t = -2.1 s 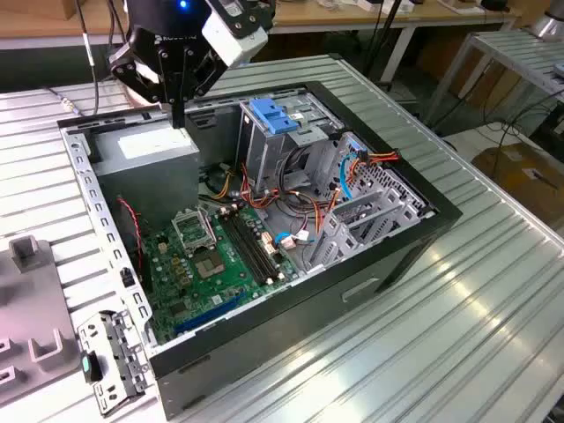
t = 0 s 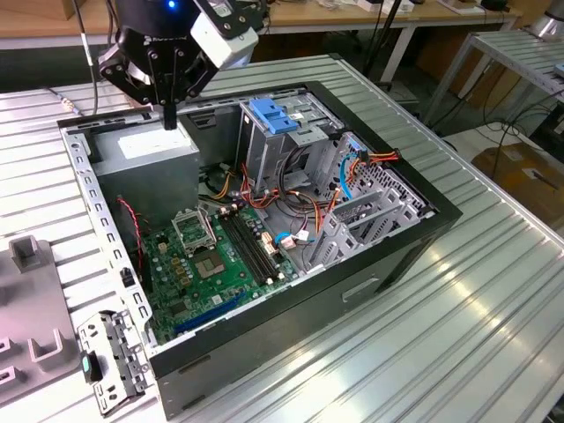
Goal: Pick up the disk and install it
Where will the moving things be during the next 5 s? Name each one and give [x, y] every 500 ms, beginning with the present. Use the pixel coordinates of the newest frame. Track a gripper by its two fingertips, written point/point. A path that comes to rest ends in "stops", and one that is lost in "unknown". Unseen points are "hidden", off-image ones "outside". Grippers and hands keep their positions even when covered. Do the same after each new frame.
gripper: [170, 127]/[169, 127] [167, 128]/[167, 128] [165, 128]/[165, 128] [163, 129]/[163, 129] [161, 129]/[161, 129] [159, 129]/[159, 130] [158, 130]/[157, 130] [156, 130]/[155, 130] [154, 131]/[154, 131] stops

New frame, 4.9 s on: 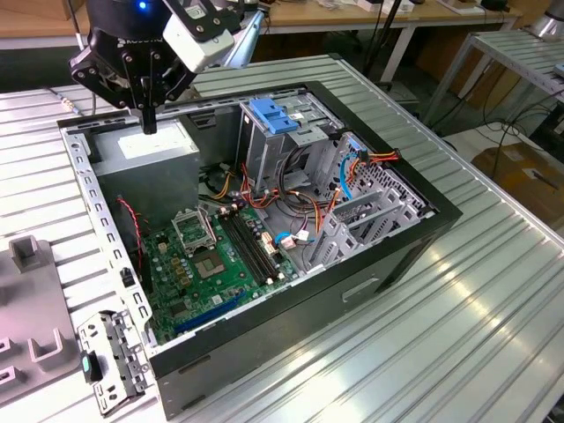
gripper: [150, 132]/[150, 132] [148, 132]/[148, 132] [147, 132]/[146, 133] [145, 133]/[145, 133] [144, 133]/[143, 133] [142, 133]/[142, 134] [141, 134]/[140, 134] [139, 134]/[139, 134] [138, 135]/[137, 135] stops

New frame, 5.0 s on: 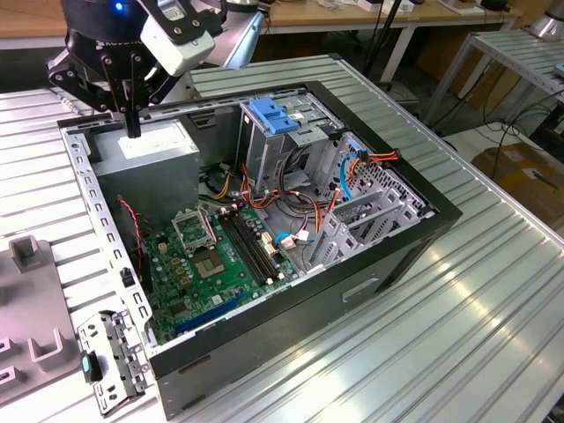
gripper: [134, 135]/[134, 135] [133, 136]/[132, 136] [130, 136]/[130, 136] [129, 137]/[128, 137] [127, 137]/[126, 137] [125, 138]/[124, 138] [119, 139]/[119, 139] [110, 141]/[110, 141] [105, 141]/[105, 141] [100, 142]/[99, 142] [94, 143]/[93, 143]

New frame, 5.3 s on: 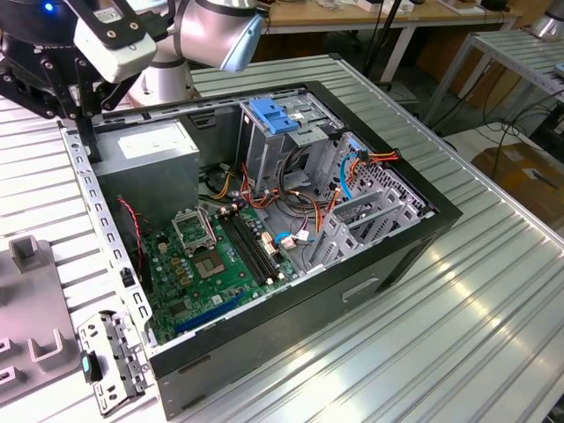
gripper: [90, 143]/[89, 143] [79, 144]/[78, 144] [68, 146]/[67, 146] [56, 147]/[55, 147] [44, 148]/[43, 149] [31, 150]/[31, 150] [21, 151]/[21, 151] [11, 153]/[10, 153] outside outside outside

